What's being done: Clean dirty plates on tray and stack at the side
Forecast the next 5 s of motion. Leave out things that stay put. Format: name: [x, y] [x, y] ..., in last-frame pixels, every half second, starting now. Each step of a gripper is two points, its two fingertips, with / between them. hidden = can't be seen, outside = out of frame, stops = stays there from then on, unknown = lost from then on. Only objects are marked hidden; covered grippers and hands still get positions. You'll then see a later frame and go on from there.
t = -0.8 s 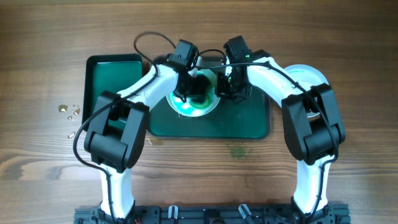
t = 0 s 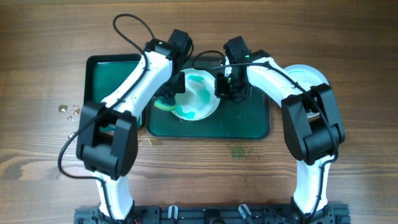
white plate: [194, 95] [213, 85] [235, 76] [253, 67] [270, 69] [286, 79] [302, 90] stops
green sponge: [165, 101] [163, 89] [167, 87] [171, 85] [172, 84] [173, 84] [173, 85] [144, 85] [126, 97] [125, 103] [125, 100]
robot's left gripper: [166, 93]/[166, 93] [162, 82]/[162, 82] [163, 80]/[163, 80] [171, 76]/[172, 76] [172, 76]/[172, 76] [172, 76]/[172, 76] [172, 76]/[172, 76] [144, 81]/[144, 81] [122, 93]/[122, 93] [108, 97]/[130, 91] [82, 74]/[117, 63]
robot's right gripper: [218, 96]/[219, 96] [241, 83]/[242, 83] [265, 77]/[265, 77] [272, 62]/[272, 62] [265, 74]/[265, 74] [312, 80]/[312, 80] [324, 101]/[328, 104] [301, 79]/[321, 89] [254, 79]/[282, 84] [254, 86]/[282, 91] [296, 66]/[337, 64]

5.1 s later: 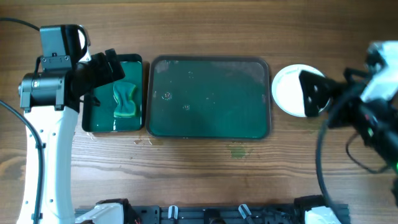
robot's left gripper: [82, 74]/[117, 63] [82, 74]/[117, 63] [82, 74]/[117, 63] [82, 74]/[117, 63] [82, 74]/[117, 63] [82, 74]/[117, 63] [85, 116]/[120, 106] [80, 124]/[116, 115] [94, 115]/[127, 111] [97, 120]/[129, 115] [99, 121]/[131, 117]
robot's right gripper: [303, 76]/[345, 72] [305, 86]/[347, 81] [314, 98]/[355, 96] [293, 109]/[327, 105] [286, 114]/[315, 114] stops

